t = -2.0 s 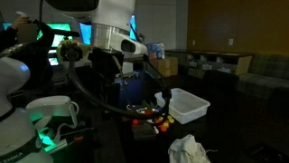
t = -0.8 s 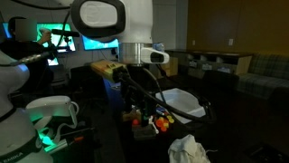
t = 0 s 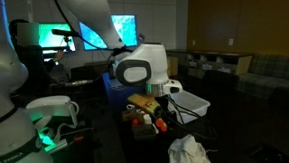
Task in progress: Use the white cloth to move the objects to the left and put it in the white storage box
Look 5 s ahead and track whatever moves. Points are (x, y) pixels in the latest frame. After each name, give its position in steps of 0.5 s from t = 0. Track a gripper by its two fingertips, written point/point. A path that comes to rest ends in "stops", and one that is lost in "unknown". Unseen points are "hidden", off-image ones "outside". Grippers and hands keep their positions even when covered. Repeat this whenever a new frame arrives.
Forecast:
white cloth: (188, 154) (188, 154) (188, 154) (188, 154) (190, 157) (191, 158) hidden (157, 161) (135, 155) (132, 148) (132, 140)
small white cup: (147, 119) (147, 119) hidden hidden (147, 119) (147, 119) hidden hidden hidden hidden (143, 109)
gripper: (170, 132)/(155, 123) (177, 147)/(162, 136) (189, 161)/(172, 150) outside/(179, 158) outside outside outside outside (134, 159)/(132, 158) (131, 145)/(130, 145) (132, 134)/(130, 134)

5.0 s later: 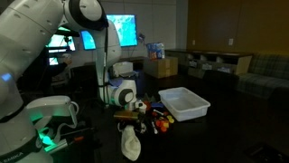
white cloth: (132, 140) (129, 131) (126, 123) (125, 123) (125, 128) (137, 137) (156, 148) (176, 159) (175, 156) (170, 149) (162, 141)
small white cup: (143, 109) (141, 105) (139, 101) stops
gripper: (132, 134)/(130, 134) (129, 127)/(128, 127) (125, 120)/(124, 120) (125, 112)/(124, 112) (124, 120)/(123, 120) (131, 138)/(129, 138) (146, 161)/(145, 160) outside (181, 161)/(180, 160) (175, 153)/(174, 152) (164, 140)/(164, 139)

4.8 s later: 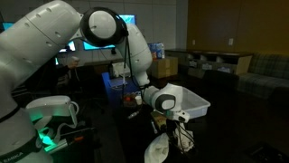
white cloth: (166, 145) (155, 133) (147, 125) (140, 117) (135, 111) (132, 106) (132, 104) (133, 111) (138, 126) (147, 144) (154, 145)
marker pen: (154, 128) (145, 123) hidden hidden hidden hidden (120, 109) stops
gripper: (169, 146)/(168, 145) (157, 133)/(157, 132) (148, 126)/(148, 125) (141, 118)/(140, 117) (136, 112)/(136, 111) (133, 106)/(133, 105) (134, 103)/(134, 102) (136, 108)/(136, 108) (140, 125)/(140, 124) (153, 147)/(153, 146) (168, 150)/(167, 149)

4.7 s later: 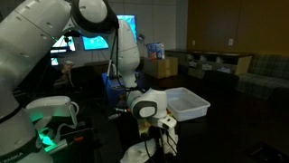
white cloth: (150, 149) (155, 143) (161, 136) (166, 130) (162, 126) (157, 122) (146, 117) (139, 112) (136, 111) (143, 114) (151, 119)
orange and yellow toy pieces: hidden hidden hidden hidden hidden (145, 105) hidden hidden hidden hidden (140, 102)
gripper: (158, 152)/(158, 151) (171, 147)/(171, 146) (174, 138)/(174, 137) (171, 131)/(171, 130) (167, 128)/(166, 127) (160, 124)/(160, 123) (151, 118)/(150, 118) (142, 114)/(141, 113) (139, 112)/(138, 111) (148, 116)/(147, 115) (159, 121)/(158, 121)

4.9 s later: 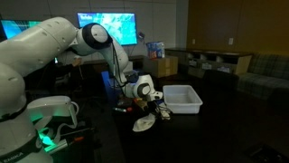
white cloth: (150, 119) (154, 119) (157, 120) (161, 120) (162, 119) (155, 114) (149, 109) (145, 106) (147, 103) (150, 100) (157, 96)
gripper: (157, 120)/(157, 120) (164, 124)/(164, 124) (164, 123)/(163, 122) (169, 120)/(168, 119) (172, 122)/(171, 121) (164, 118)/(164, 117) (152, 111)/(151, 111) (147, 107)/(147, 106) (150, 105)/(150, 105) (150, 99)/(149, 99) (162, 92)/(161, 92)

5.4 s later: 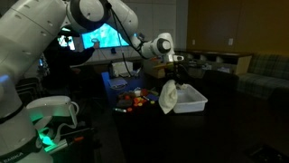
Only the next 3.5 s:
white cloth: (171, 95) (175, 98) (178, 89) (181, 79) (182, 93) (182, 99) stops
gripper: (175, 90)/(174, 90) (180, 93)/(179, 93) (181, 88)/(180, 88) (185, 76)/(184, 76) (186, 81)/(182, 79) (194, 83)/(183, 80) (197, 83)/(185, 80) (194, 87)/(180, 84)

